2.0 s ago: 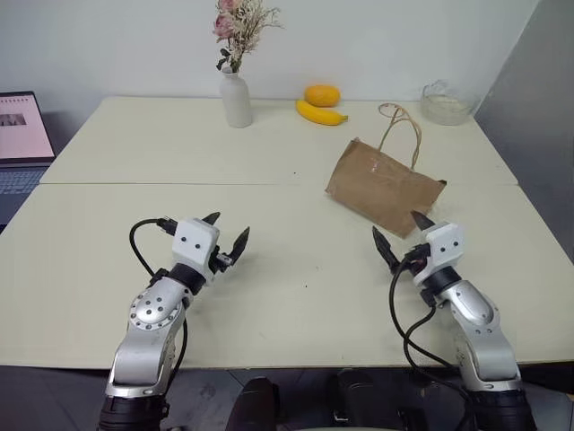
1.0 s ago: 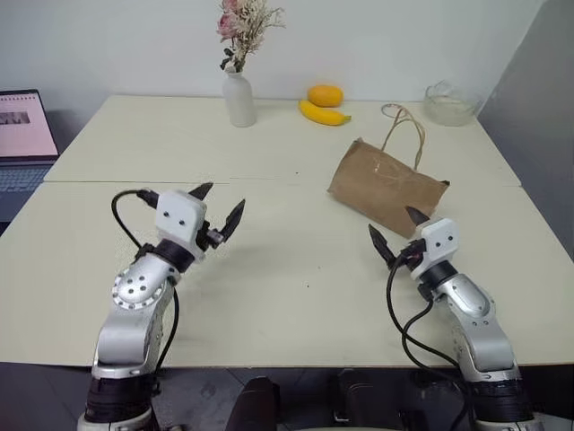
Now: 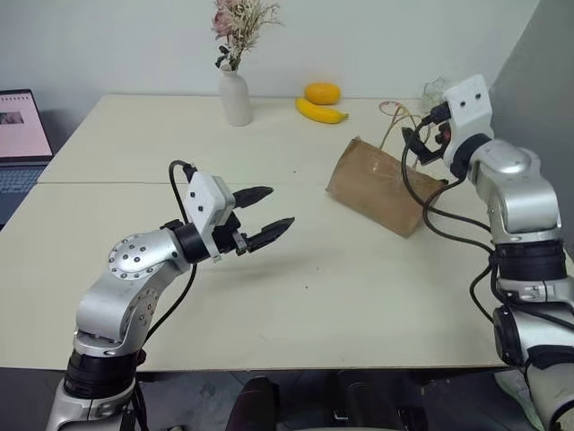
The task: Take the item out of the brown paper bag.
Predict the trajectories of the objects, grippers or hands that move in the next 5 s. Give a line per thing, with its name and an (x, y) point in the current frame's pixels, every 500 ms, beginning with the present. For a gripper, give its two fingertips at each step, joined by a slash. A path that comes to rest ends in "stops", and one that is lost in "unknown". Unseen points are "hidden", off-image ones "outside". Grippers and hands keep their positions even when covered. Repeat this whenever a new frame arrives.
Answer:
brown paper bag: (385, 184) (385, 184) (383, 176) (331, 154) (302, 172) (291, 179) (291, 179) (292, 180) (293, 182) (294, 185) (297, 185)
left gripper: (274, 189)/(295, 217) (275, 192)/(298, 220) (263, 203)/(286, 226) (245, 219)/(271, 241) (235, 222)/(262, 243) (234, 219)/(262, 240) (237, 215)/(264, 236) (238, 212)/(266, 233) (226, 202)/(257, 224) (214, 196)/(247, 216) (219, 177)/(249, 198)
right gripper: (402, 127)/(437, 117) (404, 117)/(422, 108) (394, 101)/(399, 97) (343, 70)/(347, 66) (297, 91)/(301, 87) (287, 99)/(291, 95) (289, 102)/(293, 97) (289, 105)/(294, 100) (286, 111)/(294, 103) (290, 134)/(310, 112) (343, 182)/(370, 154)

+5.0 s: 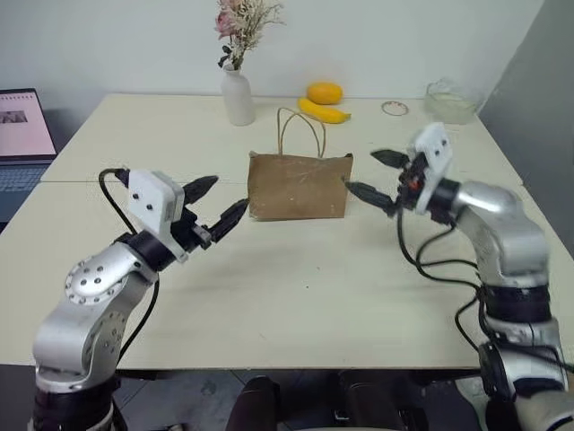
brown paper bag: (297, 185) (297, 185) (296, 189) (306, 222) (309, 241) (311, 243) (313, 243) (313, 243) (314, 236) (315, 228) (316, 220)
left gripper: (219, 177)/(249, 198) (246, 116)/(249, 119) (269, 149)/(273, 154) (279, 210)/(282, 215) (279, 226)/(282, 231) (291, 264)/(288, 286) (313, 278)/(307, 301) (324, 284)/(319, 299) (335, 253)/(335, 258) (331, 234)/(331, 238) (328, 215)/(328, 219)
right gripper: (343, 182)/(370, 154) (335, 243)/(363, 217) (344, 240)/(377, 210) (353, 257)/(380, 223) (360, 273)/(383, 235) (359, 306)/(375, 263) (356, 330)/(369, 282) (357, 330)/(371, 282) (352, 338)/(365, 290) (344, 319)/(352, 293) (337, 301)/(340, 296)

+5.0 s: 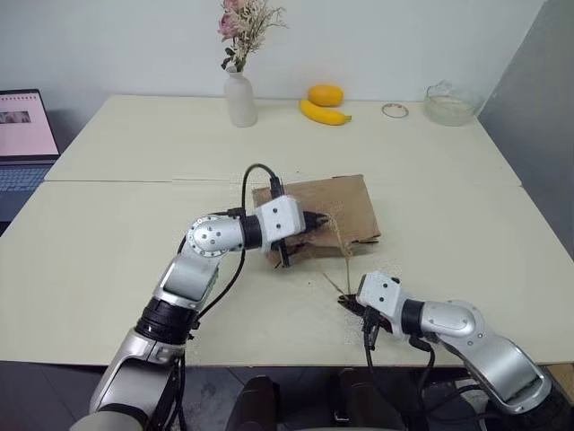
brown paper bag: (316, 220) (321, 211) (316, 210) (315, 213) (316, 220) (318, 221) (316, 221) (314, 221) (313, 218) (303, 239) (300, 229)
red ketchup bottle: hidden hidden (309, 219) (307, 219) (307, 221) (309, 222) (309, 224) (309, 224) (316, 216) (328, 219) (326, 172)
left gripper: (328, 215)/(328, 219) (323, 150)/(324, 154) (316, 126)/(317, 130) (323, 124)/(324, 128) (327, 136)/(328, 140) (326, 136)/(326, 141) (324, 134)/(325, 138) (321, 129)/(322, 134) (313, 127)/(314, 131) stops
right gripper: (337, 301)/(340, 296) (337, 293)/(340, 289) (337, 292)/(339, 288) (335, 288)/(339, 278) (338, 274)/(349, 240) (308, 250)/(319, 214) (292, 242)/(300, 214) (296, 239)/(299, 215) (312, 234)/(310, 206) (324, 241)/(326, 195) (327, 207)/(334, 159)

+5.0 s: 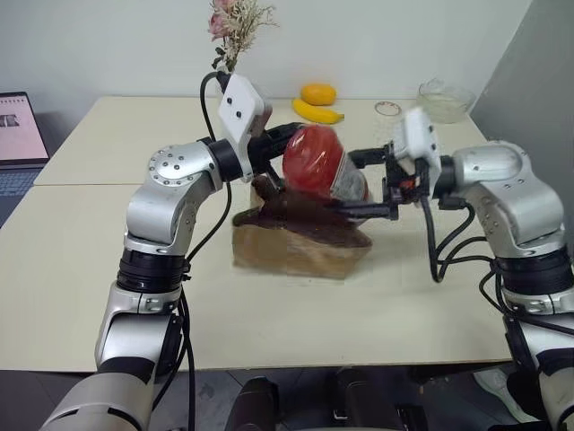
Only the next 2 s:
brown paper bag: (300, 229) (312, 228) (312, 227) (312, 224) (312, 222)
red ketchup bottle: (326, 172) (445, 57) (445, 111) (430, 163) (414, 215)
right gripper: (327, 207)/(334, 159) (414, 89)/(448, 52) (416, 144)/(446, 107) (396, 193)/(424, 155) (376, 242)/(402, 204)

